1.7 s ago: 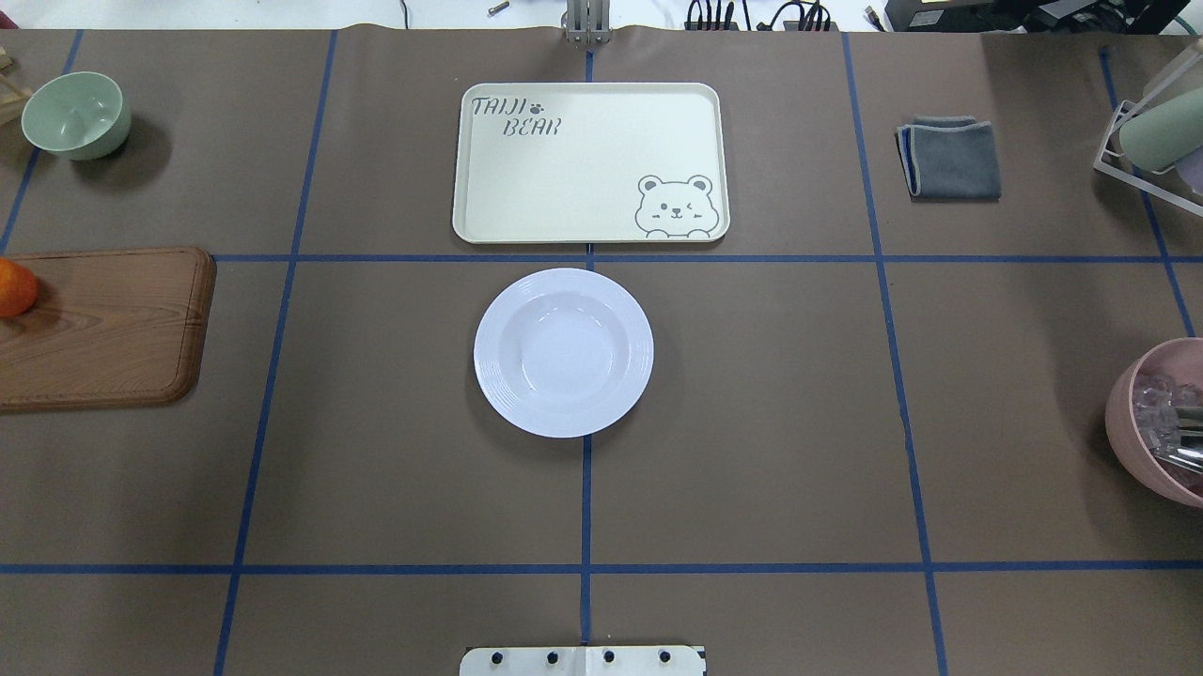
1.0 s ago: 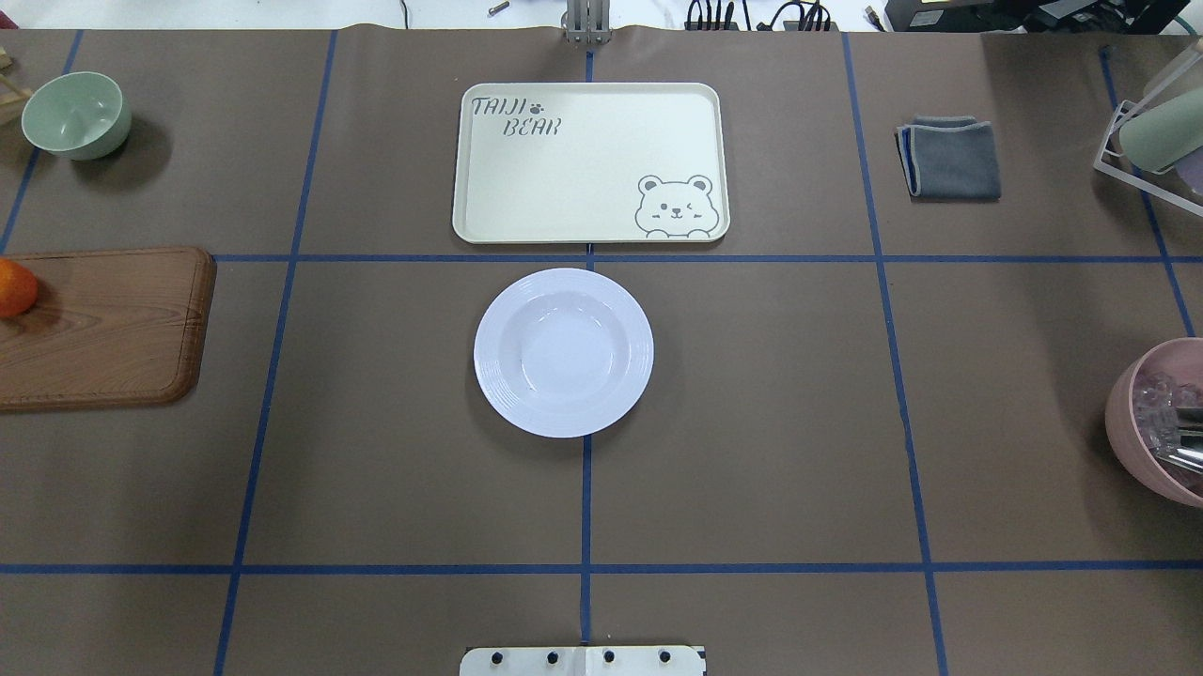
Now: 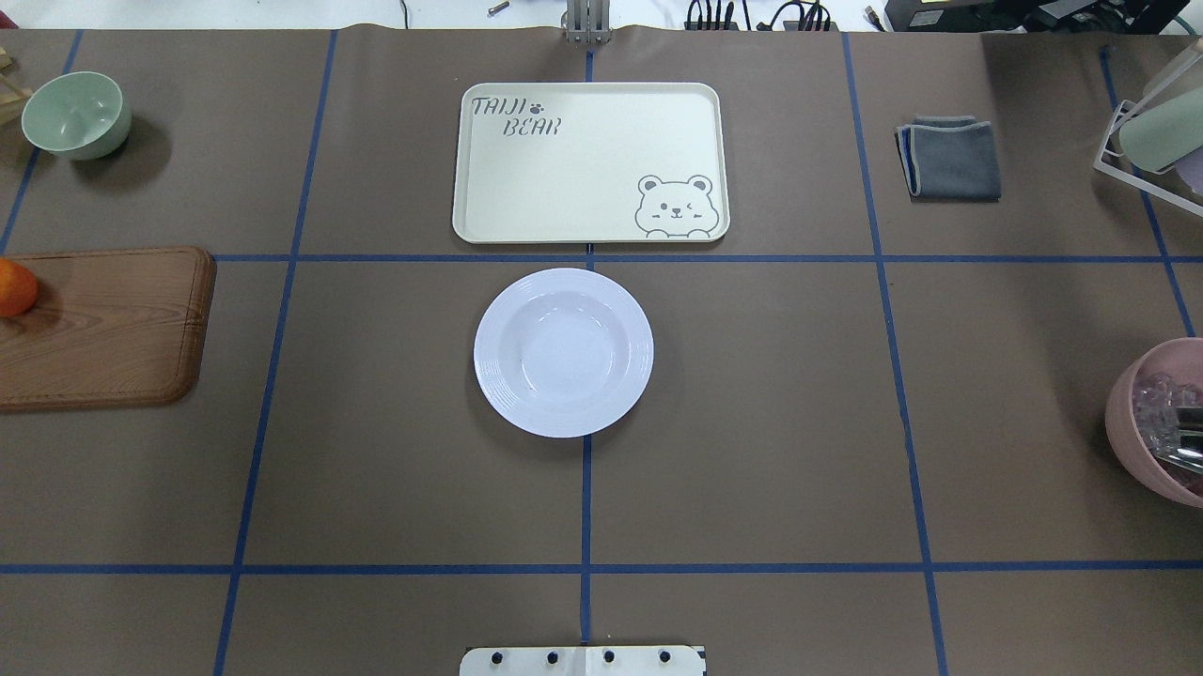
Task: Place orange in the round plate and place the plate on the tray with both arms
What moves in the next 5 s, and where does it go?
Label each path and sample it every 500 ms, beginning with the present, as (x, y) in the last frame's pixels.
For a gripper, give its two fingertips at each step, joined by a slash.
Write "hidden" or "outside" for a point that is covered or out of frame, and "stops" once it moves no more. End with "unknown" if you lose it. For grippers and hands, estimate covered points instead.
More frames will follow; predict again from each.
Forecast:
orange: (9, 287) (9, 287) (9, 287) (9, 287) (9, 287) (14, 286) (34, 261) (135, 246) (319, 257) (472, 272) (502, 299)
robot's left gripper: outside outside outside outside/(31, 274) outside/(49, 302) (2, 295)/(55, 312) (32, 268)/(76, 283) (123, 203)/(174, 211) (352, 235)/(406, 235) (481, 300)/(536, 298) (524, 335)/(578, 333)
robot's right gripper: outside (1057, 176)/(1119, 147) (937, 218)/(1001, 200) (927, 230)/(991, 213) stops

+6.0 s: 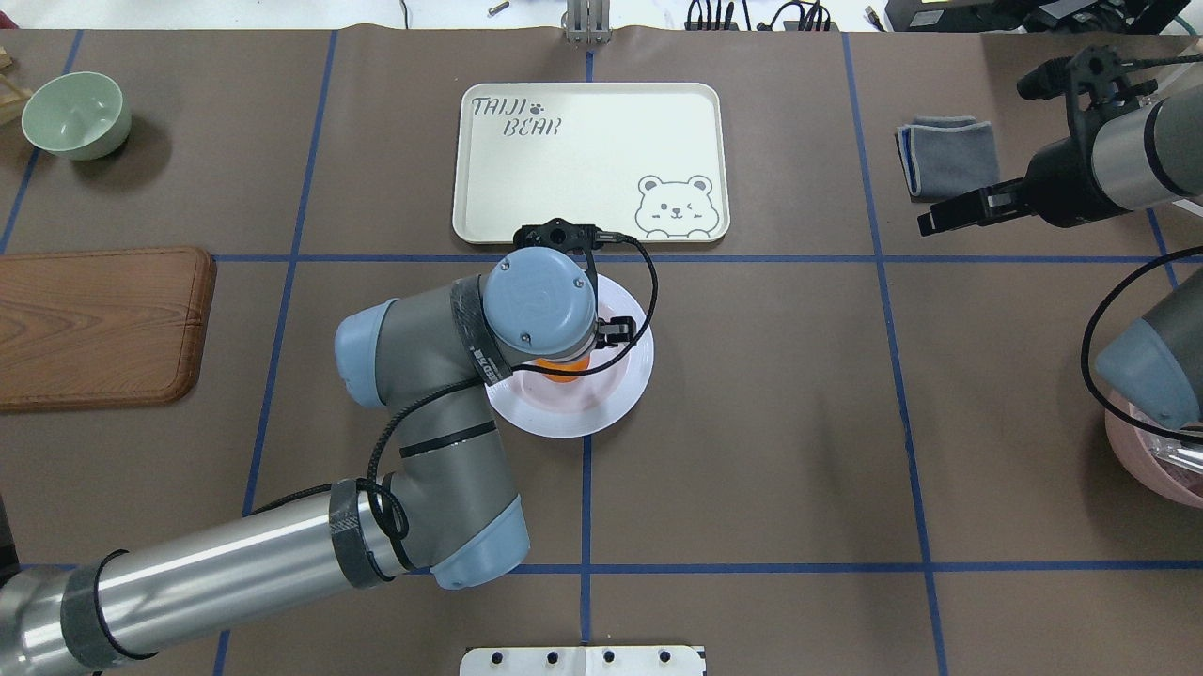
orange: (560, 351) (560, 351) (560, 351) (560, 351) (560, 351) (560, 351) (560, 351) (560, 351) (560, 351) (553, 345) (540, 328)
white round plate: (564, 351) (564, 351) (564, 351) (564, 351) (564, 351) (564, 351) (564, 351) (564, 351) (564, 351) (557, 344) (548, 329)
robot's left gripper: (530, 331)/(601, 330) (364, 227)/(442, 230) (116, 164)/(193, 183) outside outside outside outside outside stops
robot's right gripper: (913, 219)/(979, 212) (870, 204)/(933, 226) (837, 206)/(890, 248) (782, 252)/(831, 298) (746, 326)/(790, 373) (661, 393)/(699, 433) (621, 412)/(648, 442) (601, 412)/(627, 440) (592, 394)/(618, 421) (592, 381)/(609, 401) (597, 363)/(606, 373)

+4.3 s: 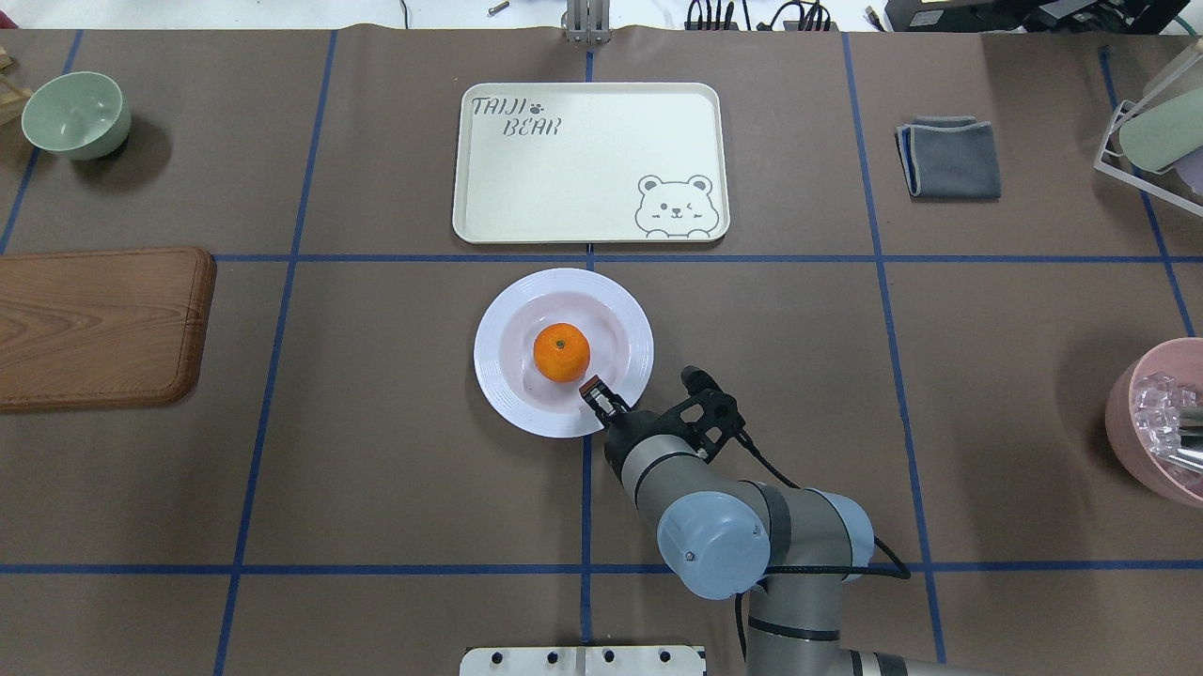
orange: (560, 351) (545, 338) (535, 316) (530, 282) (553, 194) (577, 105) (579, 90) (572, 103) stops
white round plate: (564, 351) (551, 336) (548, 321) (550, 294) (569, 207) (588, 120) (587, 102) (580, 120) (581, 130) stops
robot's right gripper: (594, 386)/(616, 410) (594, 375)/(603, 386) (597, 347)/(603, 355) (588, 308)/(590, 311) (607, 244)/(608, 247) (626, 144)/(627, 147) (618, 123)/(618, 126) (602, 157)/(604, 164) (602, 150)/(632, 200) (674, 110)/(739, 138) (899, 66)/(972, 63)

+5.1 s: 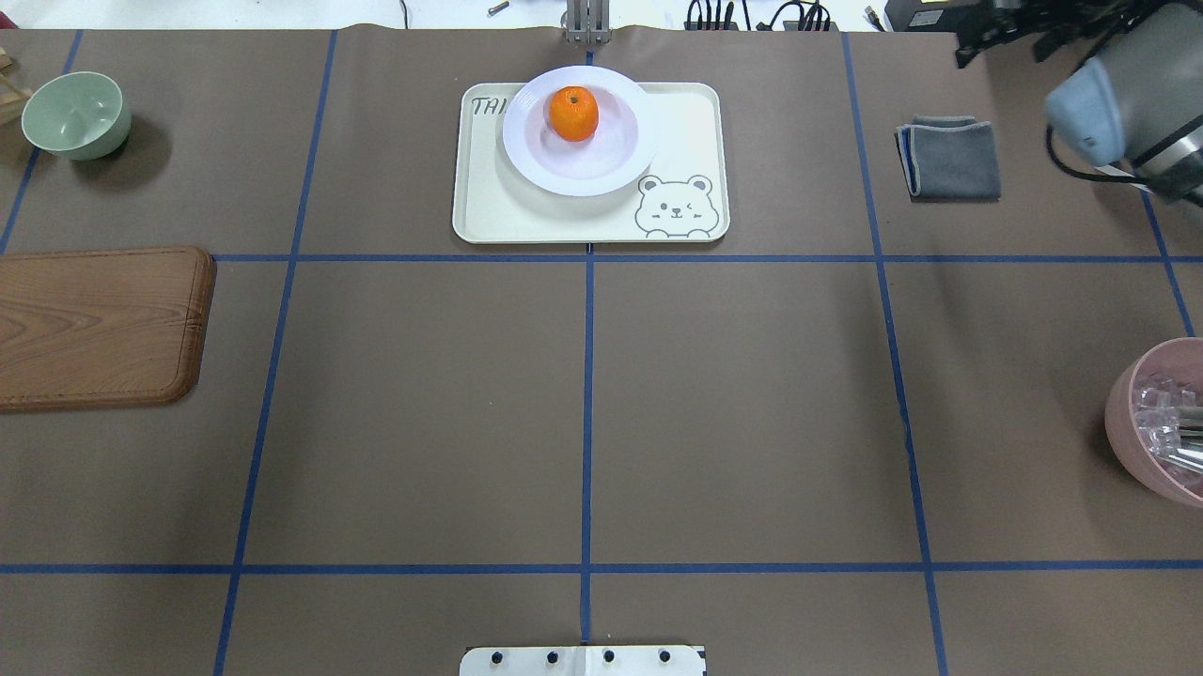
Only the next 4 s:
robot's right gripper: (962, 62)/(1035, 54) outside outside outside stops

